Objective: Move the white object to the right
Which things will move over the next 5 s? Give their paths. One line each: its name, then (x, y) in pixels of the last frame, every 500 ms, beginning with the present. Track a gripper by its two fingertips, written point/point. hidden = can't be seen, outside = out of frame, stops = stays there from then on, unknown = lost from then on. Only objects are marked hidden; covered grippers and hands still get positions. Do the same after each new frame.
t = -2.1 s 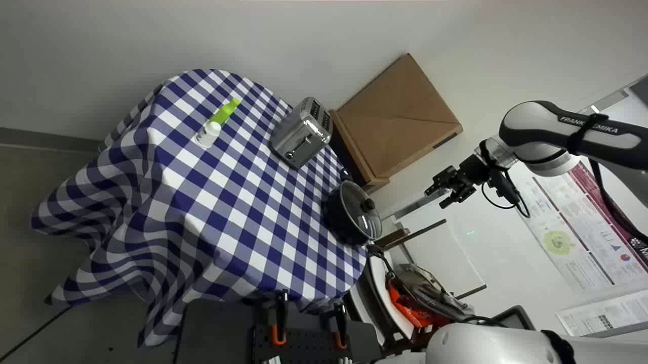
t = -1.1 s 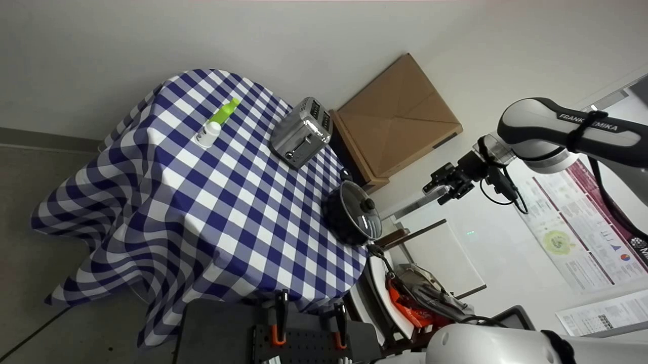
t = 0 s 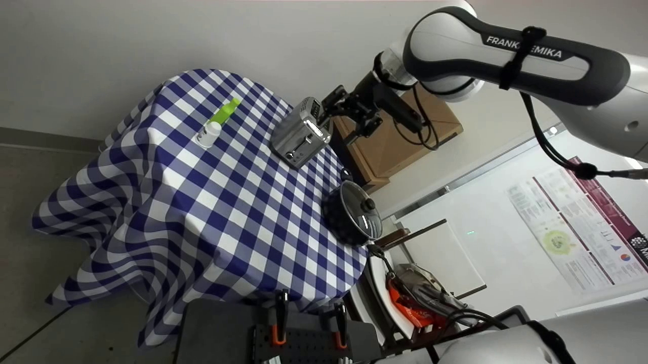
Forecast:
gripper: (345, 142)/(320, 127) (288, 140)/(255, 126) (257, 137)/(222, 121) (252, 129)/(218, 113) (252, 132)/(217, 116) (253, 133)/(220, 118) (243, 141)/(211, 127) (231, 141)/(197, 127) (227, 140)/(195, 124) (223, 140)/(196, 127) (217, 138)/(203, 130)

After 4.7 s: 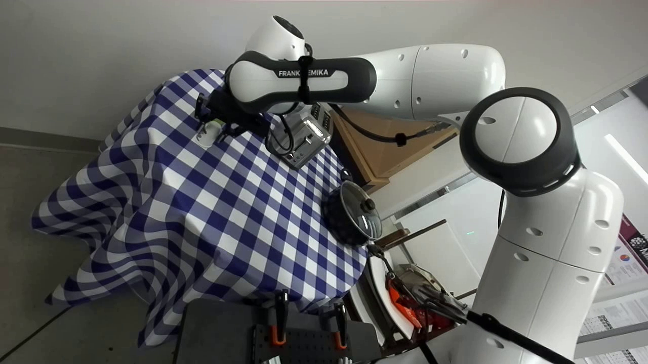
small white bottle: (209, 134) (212, 133) (223, 131) (250, 142) (287, 168) (316, 206) (337, 229) (346, 241) (349, 254) (348, 260) (349, 263)
gripper: (218, 139)/(199, 130) (219, 138)/(205, 130) (227, 134)/(213, 127) (254, 146)/(241, 138) (291, 172)/(280, 165) (321, 211)/(311, 203) (341, 234)/(333, 226) (349, 247)/(341, 238) (352, 260)/(344, 251) (351, 266)/(343, 256) (357, 273)/(344, 256)

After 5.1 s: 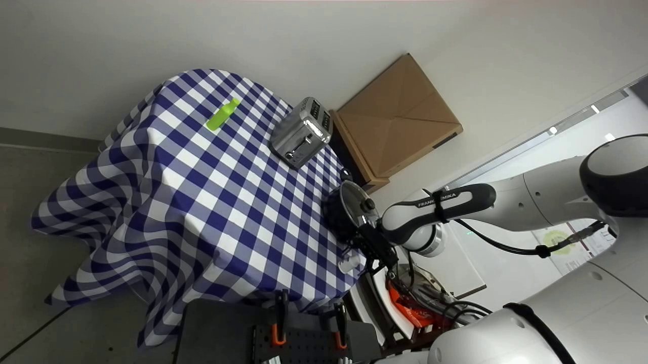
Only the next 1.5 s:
gripper: (358, 273)/(344, 255) (361, 267)/(344, 246) (364, 242)/(344, 225) (346, 197)/(327, 179)

